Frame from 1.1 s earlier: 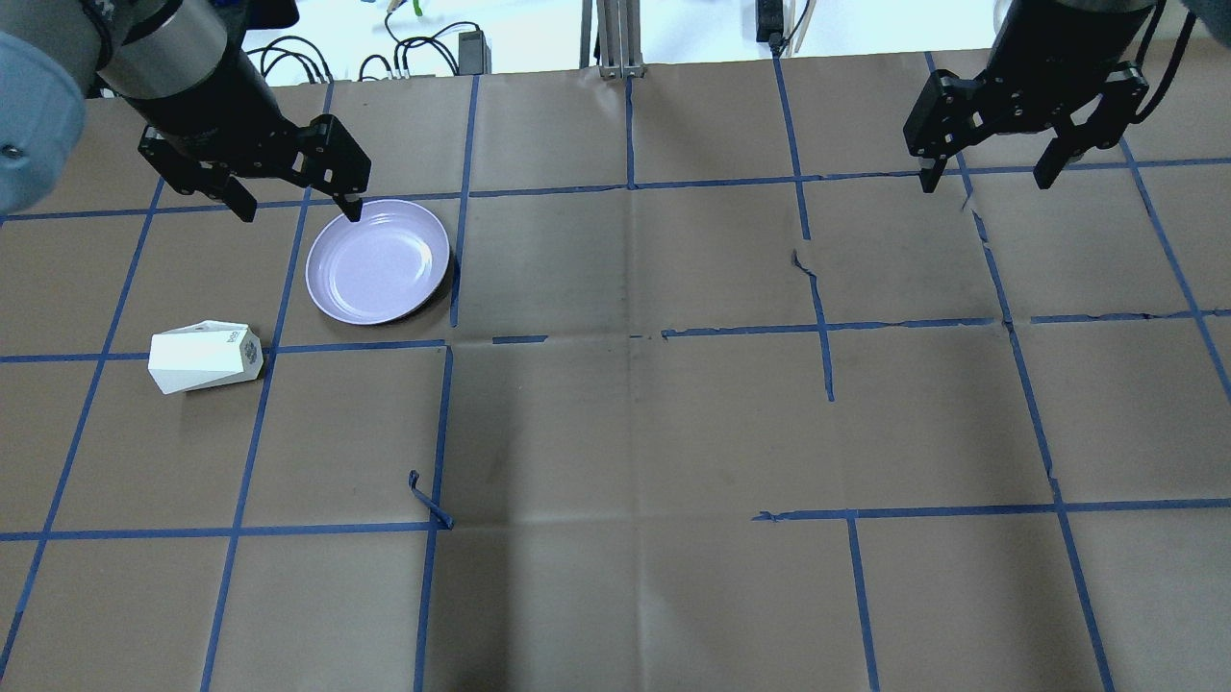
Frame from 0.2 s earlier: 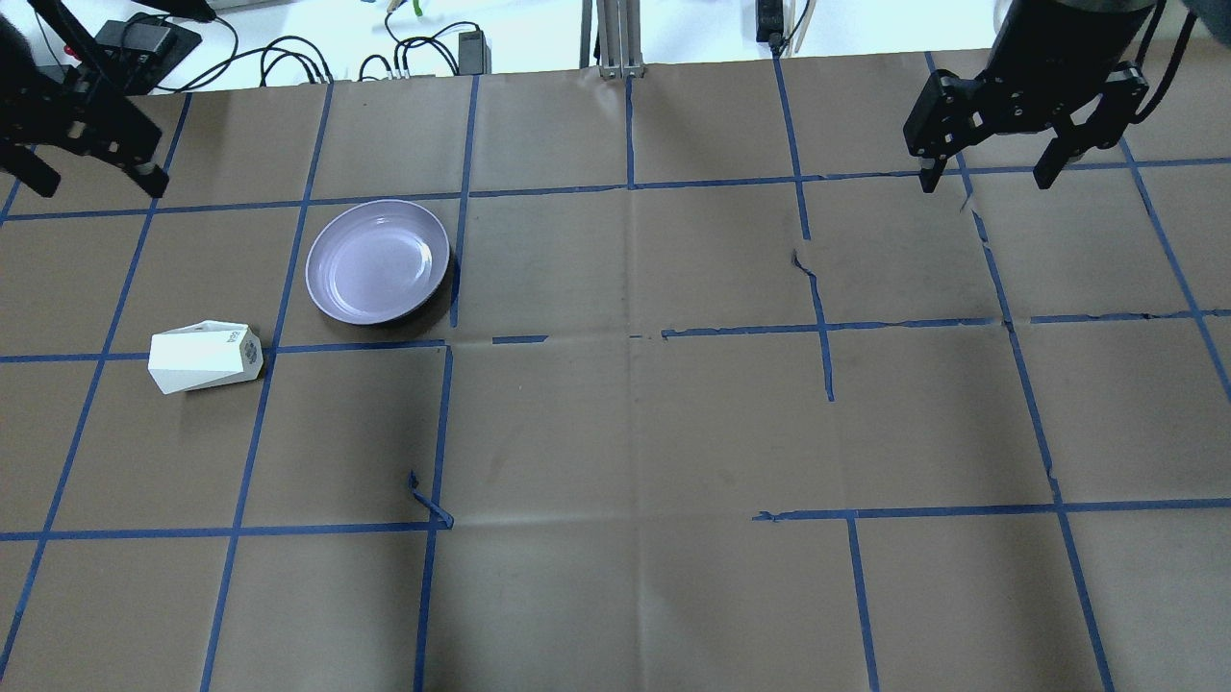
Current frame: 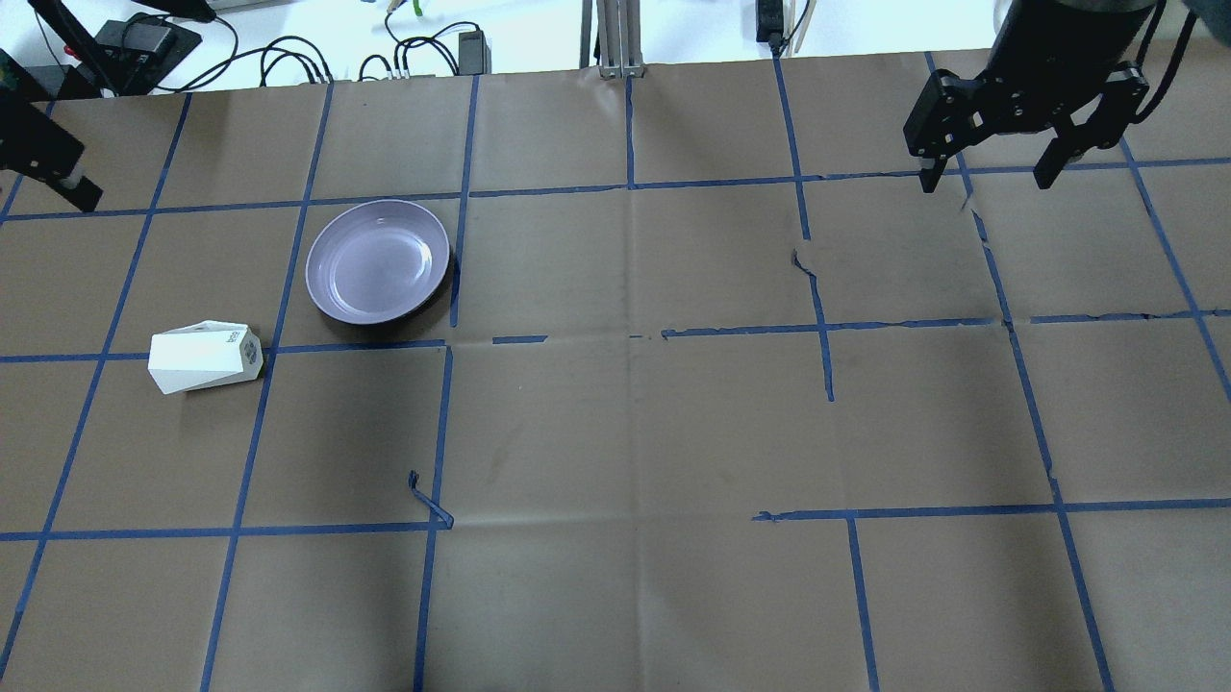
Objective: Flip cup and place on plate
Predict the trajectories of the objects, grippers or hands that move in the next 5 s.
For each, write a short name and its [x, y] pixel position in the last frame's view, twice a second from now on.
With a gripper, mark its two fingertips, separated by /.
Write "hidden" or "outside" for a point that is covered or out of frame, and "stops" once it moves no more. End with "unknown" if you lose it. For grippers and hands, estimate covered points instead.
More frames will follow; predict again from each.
white faceted cup: [206, 358] [206, 358] [206, 358] [206, 358] [206, 358] [215, 335] [236, 286] [277, 246] [333, 243] [367, 248] [363, 249]
robot's left gripper: [0, 199]/[92, 201] outside/[12, 260] [56, 312]/[80, 297] [132, 339]/[136, 327] [181, 358]/[179, 346] [182, 338]/[181, 335] [197, 275]/[198, 273] [294, 232]/[297, 232] [372, 231]/[375, 232] [390, 251]/[392, 252] [381, 255]/[385, 257]

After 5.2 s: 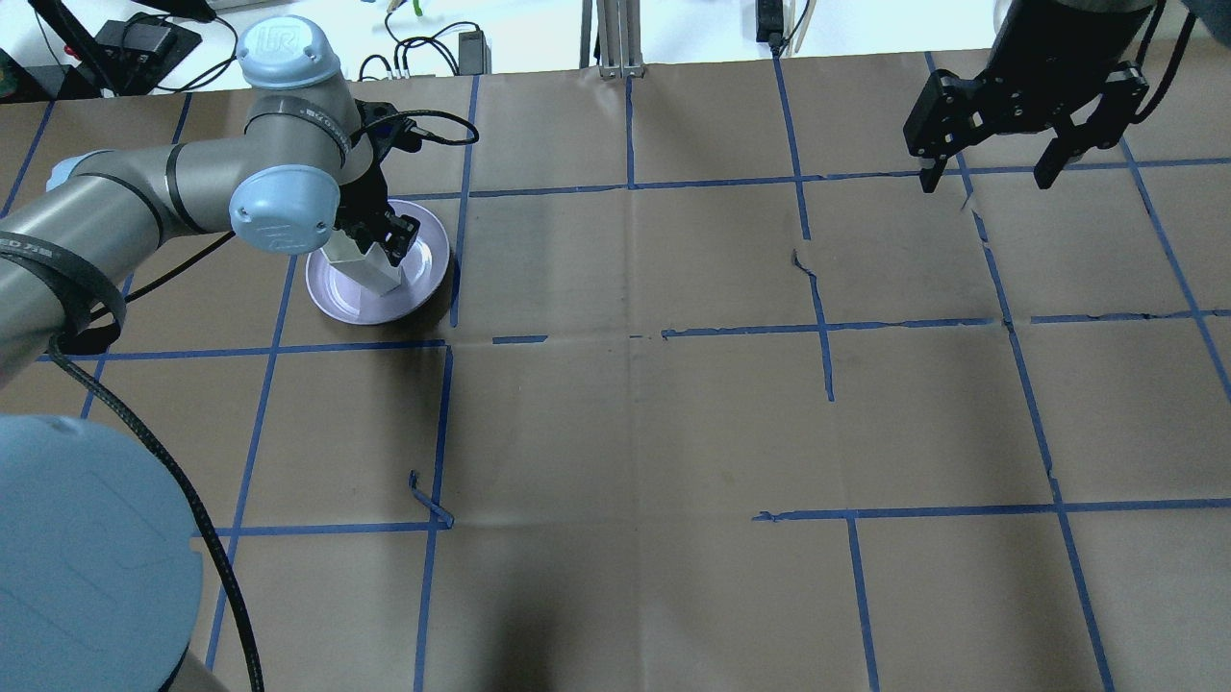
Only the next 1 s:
robot's left gripper: [372, 250]/[393, 258] [342, 212]/[412, 226] [317, 184]/[410, 189]

